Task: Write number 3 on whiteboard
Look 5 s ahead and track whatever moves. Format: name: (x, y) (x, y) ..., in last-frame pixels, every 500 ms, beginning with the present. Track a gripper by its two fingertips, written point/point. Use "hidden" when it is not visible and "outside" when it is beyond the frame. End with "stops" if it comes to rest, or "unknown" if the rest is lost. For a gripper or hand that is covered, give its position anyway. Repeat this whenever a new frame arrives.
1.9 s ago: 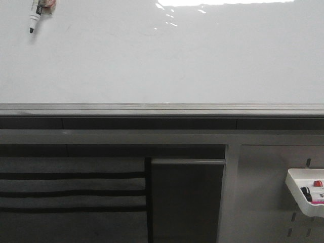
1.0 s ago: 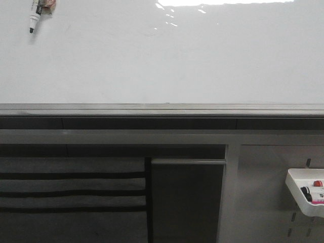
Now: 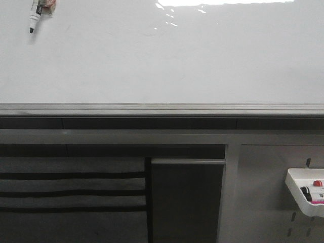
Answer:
black marker with taped red magnet: (40, 4) (40, 4) (40, 4) (40, 4) (40, 4) (40, 4) (40, 4) (40, 4) (34, 3) (18, 1) (42, 8)
left gripper: outside outside outside outside outside outside outside (48, 17)/(29, 11) (42, 15)/(29, 10) (17, 11)/(10, 7) (28, 33)/(21, 24)

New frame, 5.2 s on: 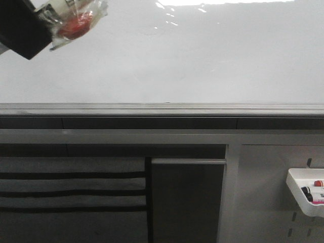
black marker with taped red magnet: (63, 14) (73, 15) (83, 16) (87, 16) (90, 15) (136, 10) (248, 0) (278, 3) (216, 5) (190, 17) (180, 32)
left gripper: (42, 49)/(34, 36) (48, 53)/(40, 40) (55, 58)/(45, 43) (59, 58)/(48, 43) (61, 57)/(50, 41) (63, 57)/(52, 41) outside outside outside outside outside

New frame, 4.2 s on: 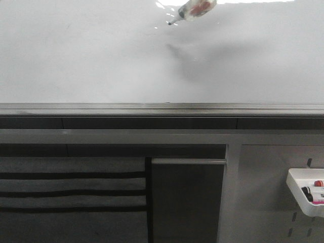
black marker with taped red magnet: (195, 8) (186, 23) (176, 37) (166, 52) (168, 31) (169, 14) (167, 9) (153, 8) (96, 7) (38, 5) (27, 17)
left gripper: outside outside outside outside outside (72, 19)/(60, 7) (107, 30)/(96, 15) (132, 39)/(123, 23) (84, 35)/(73, 23) (35, 31)/(24, 23) (29, 41)/(18, 32)
right gripper: outside outside outside (175, 36)/(186, 43) (198, 16)/(207, 18) (206, 3)/(214, 3) outside outside outside outside outside

